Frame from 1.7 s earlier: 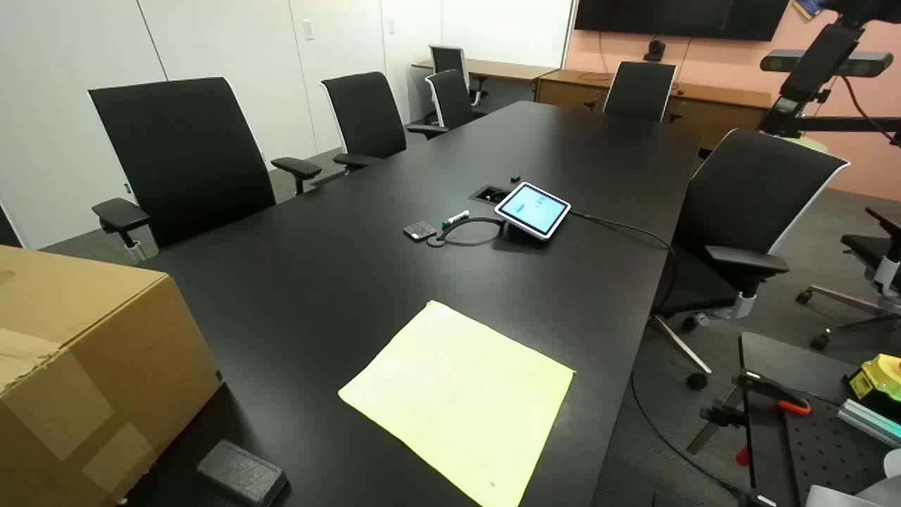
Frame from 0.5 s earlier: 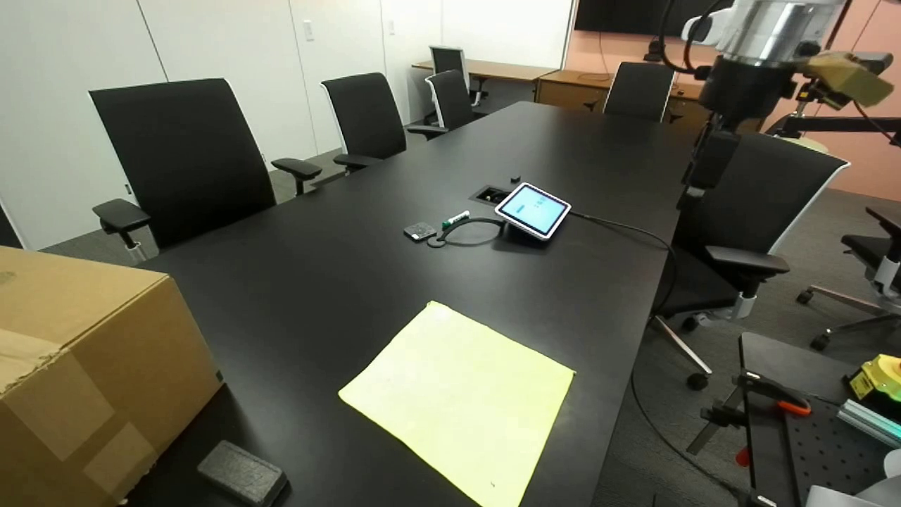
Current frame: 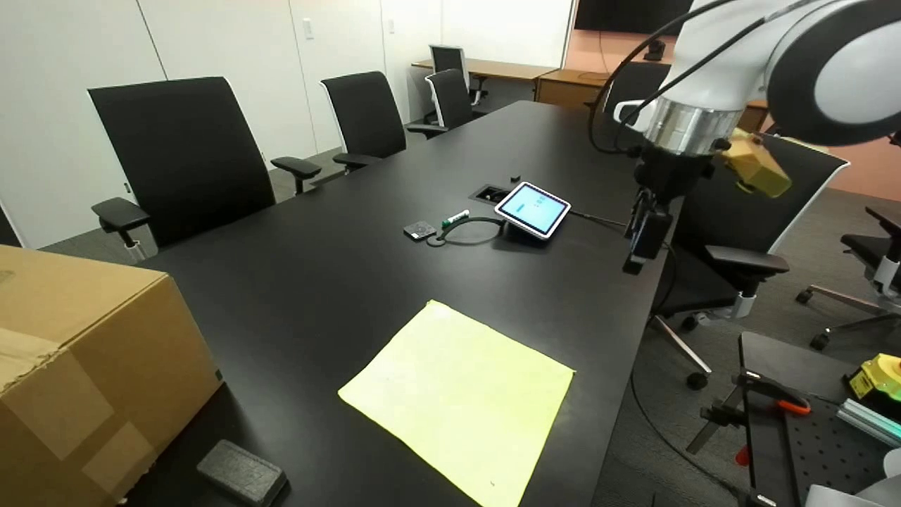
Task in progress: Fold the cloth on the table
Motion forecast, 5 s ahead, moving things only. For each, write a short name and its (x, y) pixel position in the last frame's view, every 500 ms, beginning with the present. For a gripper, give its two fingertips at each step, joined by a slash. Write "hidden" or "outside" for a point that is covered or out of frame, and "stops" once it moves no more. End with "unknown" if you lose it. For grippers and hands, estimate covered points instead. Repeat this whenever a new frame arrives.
gripper: (631, 235)/(631, 267) (596, 291)/(585, 323) (580, 335)/(561, 365) (573, 357)/(550, 383) (566, 366)/(560, 400) (564, 366)/(577, 405) (558, 365)/(588, 398) (543, 371)/(584, 398) (535, 389)/(580, 403) (531, 385)/(576, 390) (535, 384)/(563, 387)

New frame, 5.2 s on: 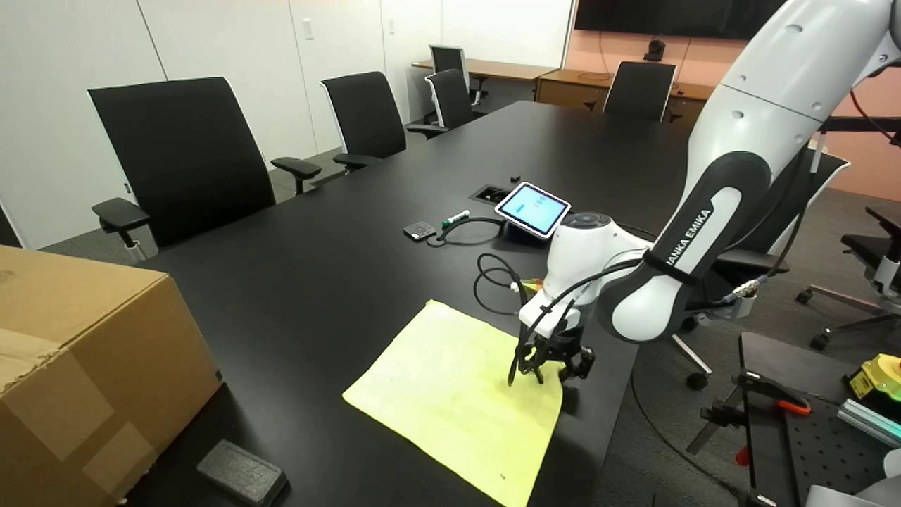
yellow cloth: (466, 394) (477, 390) (488, 385) (486, 383) (473, 378) (457, 368) (447, 361) (443, 358) (440, 358) stops
gripper: (538, 384)/(556, 386) (547, 380)/(552, 381) (560, 357)/(565, 358) (547, 338)/(551, 339) (522, 328)/(526, 330) (483, 324)/(485, 327) (456, 297)/(457, 299) (447, 307)/(448, 310) (413, 296)/(414, 299) (441, 296)/(441, 299) (465, 304)/(464, 307)

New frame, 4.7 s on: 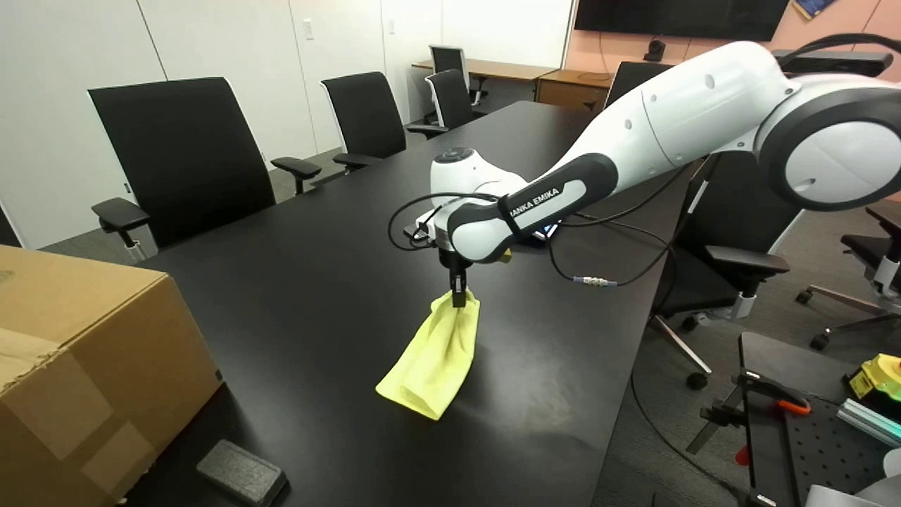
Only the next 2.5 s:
gripper: (459, 299)/(459, 302) (460, 299)/(459, 304) (457, 259)/(449, 279) (500, 237)/(482, 258) (544, 231)/(520, 247) (605, 214)/(580, 228)

